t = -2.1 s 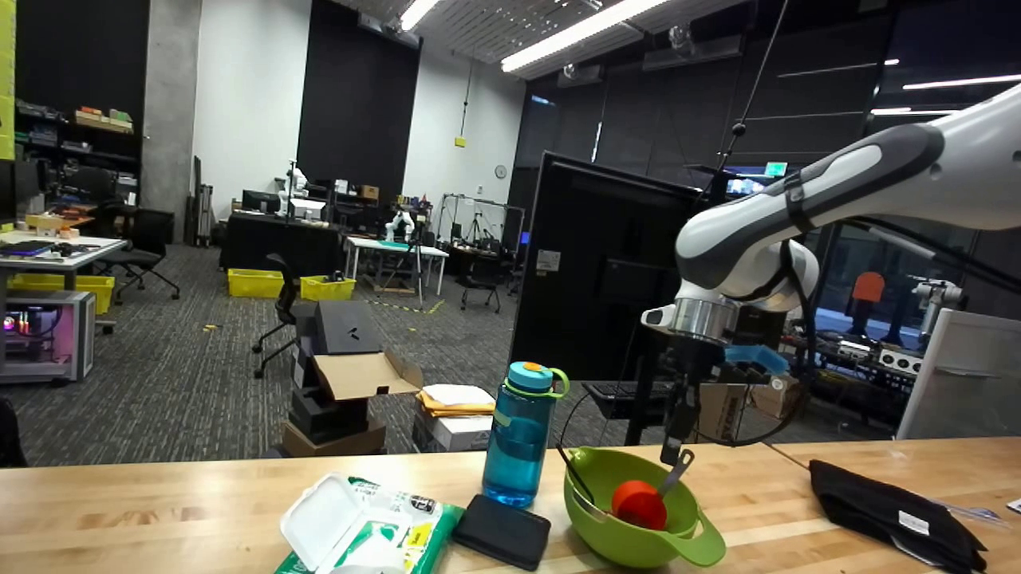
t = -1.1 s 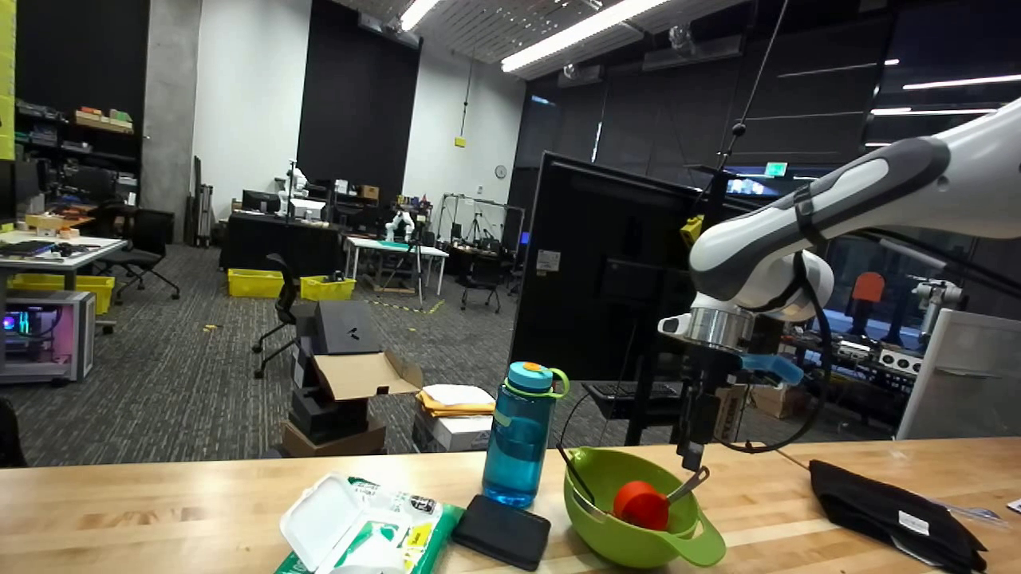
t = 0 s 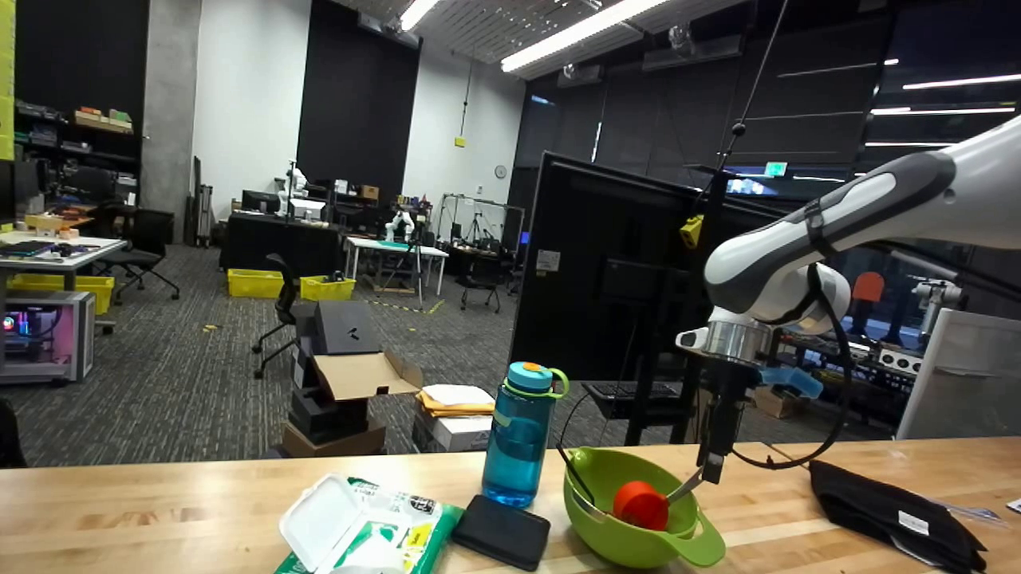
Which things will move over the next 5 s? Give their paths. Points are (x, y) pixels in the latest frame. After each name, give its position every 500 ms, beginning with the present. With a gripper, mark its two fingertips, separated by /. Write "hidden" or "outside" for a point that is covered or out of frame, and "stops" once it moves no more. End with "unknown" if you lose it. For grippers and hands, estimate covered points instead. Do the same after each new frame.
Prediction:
red measuring cup with metal handle: (649, 501) (649, 500) (646, 496) (638, 488) (629, 480) (624, 475) (629, 482) (627, 485) (632, 482) (642, 475) (649, 470)
gripper: (702, 469)/(709, 481) (703, 488)/(707, 496) (703, 494)/(704, 495) (694, 493)/(695, 494) (675, 482)/(676, 483) (678, 468)/(679, 469) (682, 476)/(683, 477) (676, 479)/(677, 481) (685, 476)/(686, 478) (700, 466)/(701, 468) (708, 462)/(709, 464)

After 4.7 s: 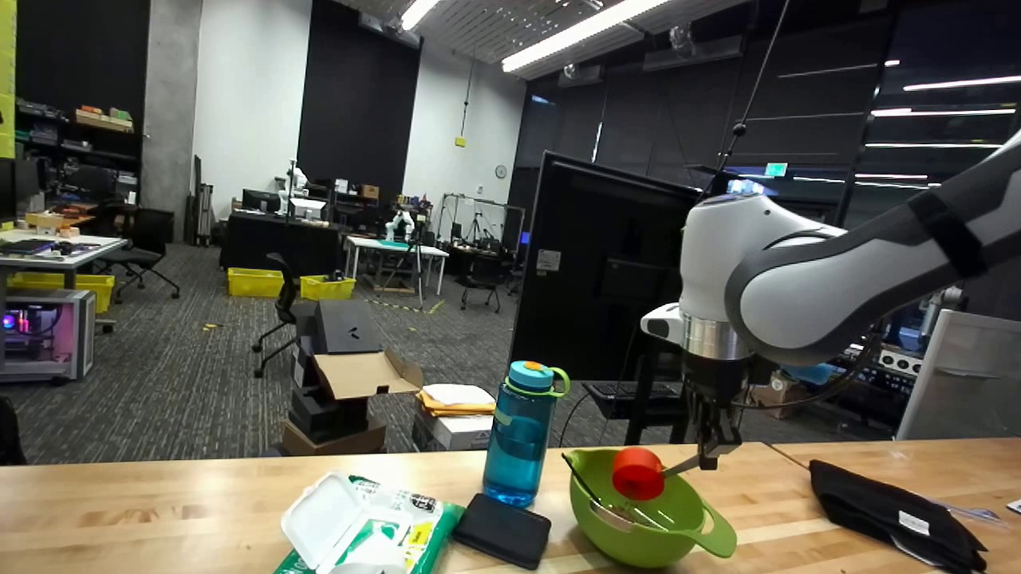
red measuring cup with metal handle: (646, 472) (651, 469) (657, 465) (668, 438) (683, 394) (708, 394) (733, 407) (746, 425) (754, 446) (762, 467) (767, 500)
gripper: (703, 463)/(704, 466) (713, 460)/(714, 463) (717, 462)/(719, 464) (719, 446)/(719, 448) (734, 389)/(734, 391) (756, 407)/(755, 407) (785, 417)/(783, 417) (804, 438)/(804, 437) (821, 462)/(820, 461) (824, 487)/(824, 485) (834, 521)/(833, 520)

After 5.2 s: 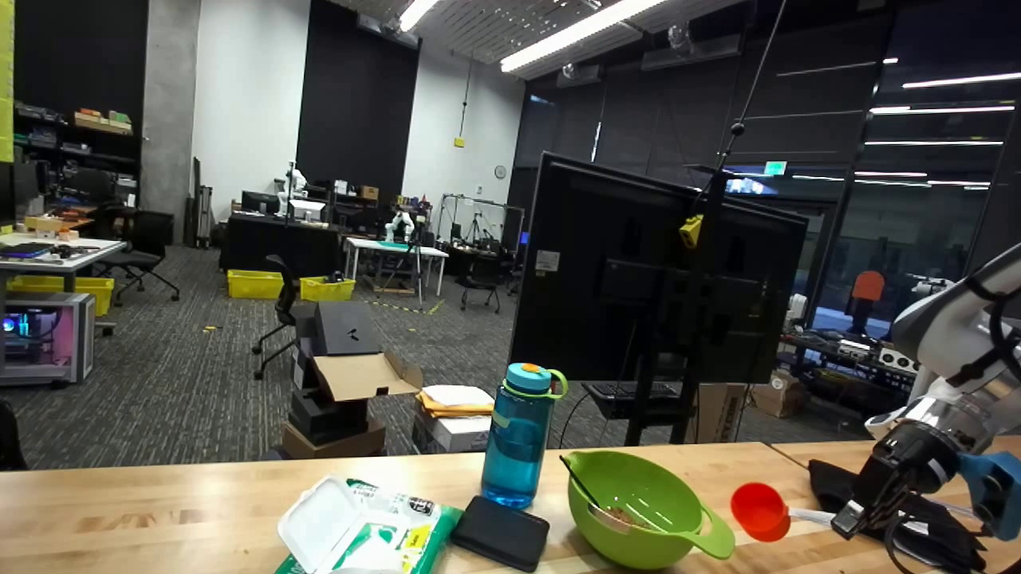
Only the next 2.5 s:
red measuring cup with metal handle: (769, 513) (772, 531) (773, 542) (774, 547) stops
gripper: (839, 534)/(839, 532) (842, 553)/(842, 551) (835, 562)/(835, 554) (829, 559)/(829, 534) (808, 519)/(799, 495) (823, 499)/(801, 487)

